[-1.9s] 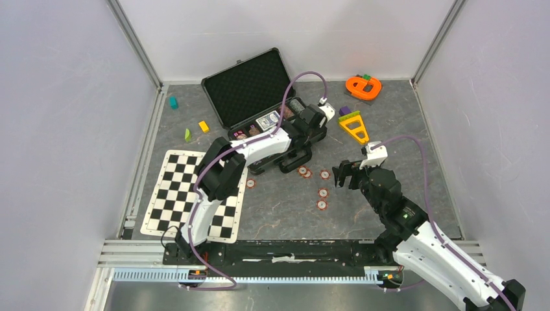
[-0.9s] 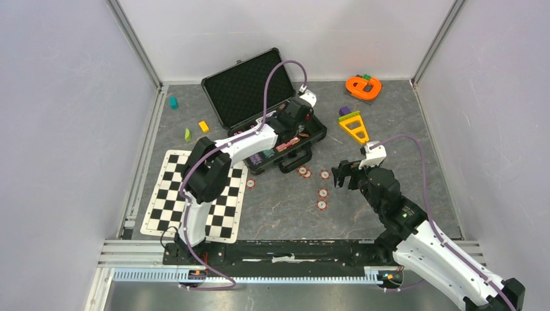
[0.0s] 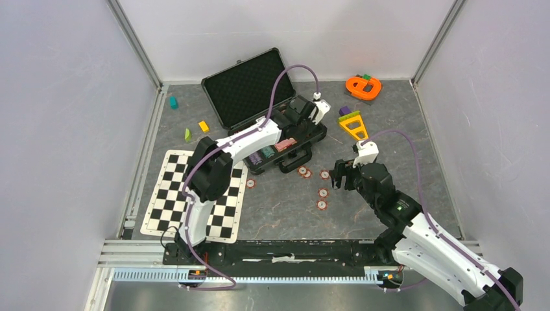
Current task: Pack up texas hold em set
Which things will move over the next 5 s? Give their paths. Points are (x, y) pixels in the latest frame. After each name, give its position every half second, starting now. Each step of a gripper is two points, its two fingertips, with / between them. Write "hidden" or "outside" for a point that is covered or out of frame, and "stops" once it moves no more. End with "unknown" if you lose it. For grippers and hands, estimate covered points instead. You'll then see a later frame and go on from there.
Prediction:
red and white poker chip: (250, 183) (250, 183) (250, 183) (250, 183) (250, 183) (250, 183) hidden hidden hidden (268, 196) (268, 196)
robot's left gripper: (303, 135)/(303, 135) (304, 139)/(304, 139) (301, 131)/(301, 131) (301, 133)/(302, 134) (300, 130)/(302, 131) (274, 139)/(287, 145) (236, 176)/(256, 179) (247, 185)/(261, 187) (256, 183)/(268, 185) (271, 194)/(280, 197) (251, 187)/(274, 192)
robot's right gripper: (330, 171)/(351, 166) (330, 171)/(351, 166) (331, 170)/(352, 166) (330, 171)/(352, 166) (326, 177)/(348, 171) (323, 181)/(342, 175) stops

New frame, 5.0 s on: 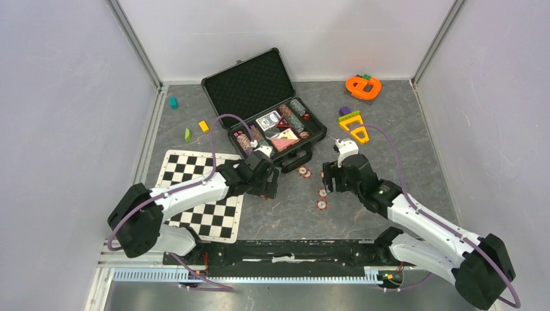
robot's left gripper: (252, 186)/(274, 192) (254, 189)/(273, 195) (261, 191)/(274, 196) (263, 191)/(273, 195) (264, 191)/(273, 194) (264, 192)/(273, 195) (268, 195)/(274, 198) (259, 192)/(278, 200) (258, 192)/(273, 197) (263, 193)/(274, 197) (264, 193)/(273, 196)

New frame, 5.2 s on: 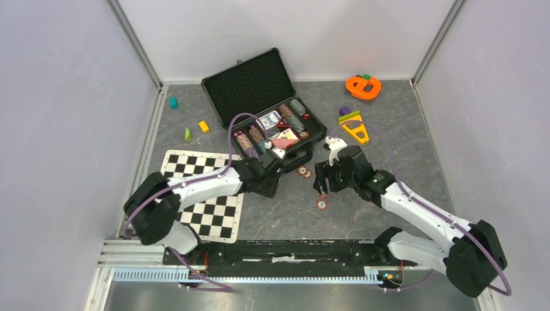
red and white poker chip: hidden hidden hidden hidden hidden (312, 157) (305, 136) (306, 132) (304, 133) (303, 134) hidden
robot's left gripper: (265, 189)/(274, 193) (280, 190)/(287, 196) (291, 185)/(298, 192) (294, 184)/(300, 192) (290, 177)/(304, 192) (260, 160)/(282, 169) (242, 149)/(254, 155) (238, 150)/(252, 157) (242, 153)/(261, 160) (255, 162)/(279, 171) (265, 163)/(288, 174)
robot's right gripper: (314, 186)/(330, 179) (300, 176)/(310, 173) (297, 182)/(304, 180) (296, 186)/(299, 185) (304, 178)/(304, 178) (315, 155)/(315, 155) (308, 132)/(308, 132) (308, 128)/(308, 128) (301, 130)/(305, 132) (307, 126)/(316, 131) (327, 151)/(336, 152)

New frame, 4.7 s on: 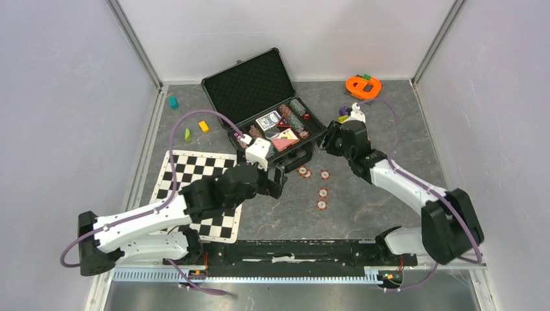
robot's left gripper: (262, 165)/(286, 177) (270, 146)/(293, 156) (294, 132)/(309, 141) (301, 128)/(317, 140) (302, 127)/(317, 139) (306, 134)/(319, 150) (302, 131)/(316, 147) stops
robot's right gripper: (317, 139)/(326, 142) (332, 158)/(341, 158) (338, 156)/(348, 156) (350, 151)/(361, 152) stops

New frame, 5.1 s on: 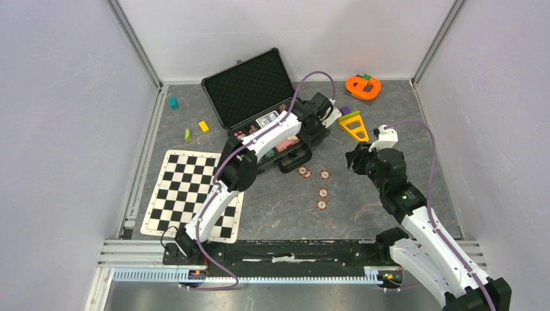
black poker set case: (264, 111) (264, 111) (264, 111) (264, 111) (264, 111) (264, 112) (266, 121) (267, 129) stops
red and white poker chip: hidden hidden hidden hidden hidden (303, 137) (297, 153) (291, 166) (291, 167) hidden hidden
red and white poker chip: (303, 170) (303, 170) (303, 170) (303, 170) (303, 170) (303, 172) (305, 179) (306, 184) stops
robot's left gripper: (303, 135)/(313, 148) (304, 136)/(314, 148) (302, 137)/(315, 154) (296, 120)/(315, 135) (239, 142)/(264, 145) (220, 157)/(243, 153) (230, 158)/(252, 156) (256, 153)/(276, 157) (262, 152)/(282, 157) (248, 158)/(269, 161) (243, 163)/(264, 165)
robot's right gripper: (347, 153)/(358, 153) (347, 153)/(358, 154) (346, 155)/(356, 155) (344, 142)/(362, 144) (319, 124)/(334, 124) (317, 131)/(323, 131) (316, 155)/(319, 154) (308, 168)/(315, 165) (300, 157)/(316, 148) (289, 162)/(301, 140) (295, 169)/(299, 146)

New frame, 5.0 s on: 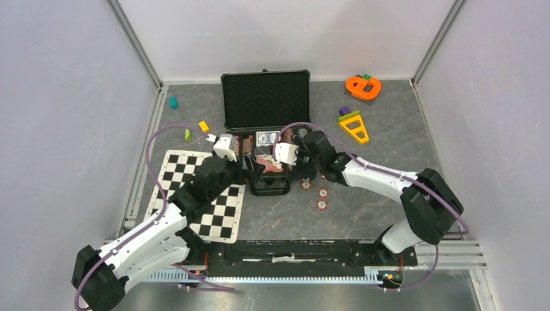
robot's right gripper: (295, 169)/(299, 146) (295, 168)/(297, 145) (293, 170)/(291, 147) (294, 168)/(296, 144) (295, 152)/(302, 130) (292, 151)/(300, 129) (291, 167)/(294, 144) (295, 167)/(296, 144) (294, 169)/(292, 146) (294, 170)/(287, 148) (293, 170)/(288, 148)

